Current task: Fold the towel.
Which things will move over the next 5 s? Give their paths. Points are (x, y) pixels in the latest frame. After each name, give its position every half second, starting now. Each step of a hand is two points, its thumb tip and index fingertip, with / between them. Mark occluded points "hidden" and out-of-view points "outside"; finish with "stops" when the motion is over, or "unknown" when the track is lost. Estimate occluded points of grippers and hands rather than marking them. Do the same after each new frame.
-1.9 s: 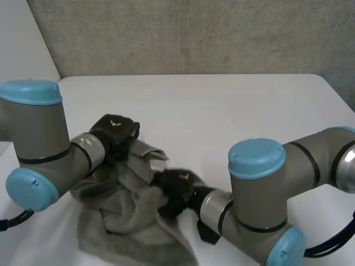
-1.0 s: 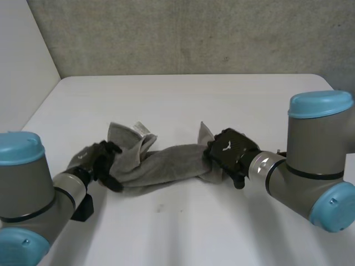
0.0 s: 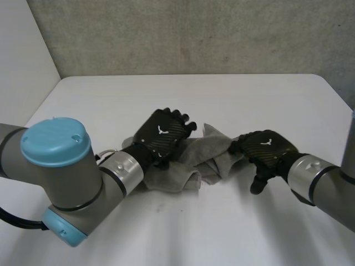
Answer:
gray towel: (186, 161) (183, 160) (186, 154) (209, 128) (232, 103) (261, 88) (245, 101) (218, 113) (200, 124) (189, 133) (192, 161)
left robot hand: (166, 167)/(196, 127) (168, 186)/(196, 152) (169, 202)/(196, 172) outside outside (136, 65)/(133, 0) (178, 139)/(175, 84) (193, 163)/(187, 119) (182, 156)/(176, 129) (133, 127)/(134, 115) (115, 150)/(120, 139)
right robot hand: (254, 192)/(229, 151) (257, 172)/(235, 131) (259, 157)/(239, 114) outside outside (255, 32)/(246, 19) (228, 47)/(216, 31) (199, 60)/(186, 41) (191, 75)/(176, 51) (230, 95)/(215, 72) (239, 165)/(222, 150)

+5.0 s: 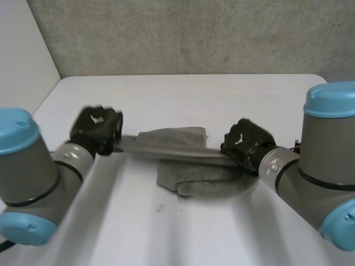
gray towel: (192, 161) (198, 135) (204, 126) (205, 141) (205, 142) (205, 142) (205, 142) (206, 141) (209, 140) (213, 140) (214, 142)
left robot hand: (115, 150)/(120, 139) (115, 147)/(122, 133) (119, 163)/(128, 145) (118, 175)/(128, 154) (117, 174)/(127, 153) (118, 177)/(128, 155) stops
right robot hand: (239, 165)/(222, 150) (240, 152)/(224, 133) (239, 161)/(223, 140) (259, 168)/(245, 140) (264, 153)/(240, 126) (246, 154)/(220, 133) (246, 156)/(223, 136) (252, 155)/(232, 137) (269, 148)/(250, 133) (290, 144)/(271, 128) (310, 169)/(297, 153)

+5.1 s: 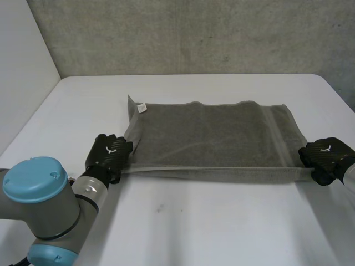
gray towel: (214, 142) (210, 145) (205, 147) (204, 149) (204, 151) (206, 156) (208, 161) (206, 158) (203, 152) (200, 146) (197, 149)
left robot hand: (120, 177)/(130, 157) (121, 185)/(132, 164) (116, 191)/(127, 170) (111, 197)/(124, 175) (107, 200)/(122, 177) (104, 189)/(118, 170) (101, 178)/(113, 162) (103, 171)/(115, 146) (105, 164)/(119, 127) (107, 157)/(123, 109) (106, 156)/(122, 107)
right robot hand: (314, 176)/(302, 159) (313, 168)/(304, 152) (314, 168)/(305, 152) (312, 169)/(303, 155) (314, 170)/(303, 154) (319, 169)/(304, 152) (324, 169)/(306, 150) (319, 166)/(303, 148) (311, 163)/(298, 146) (304, 161)/(293, 144) (234, 165)/(222, 148)

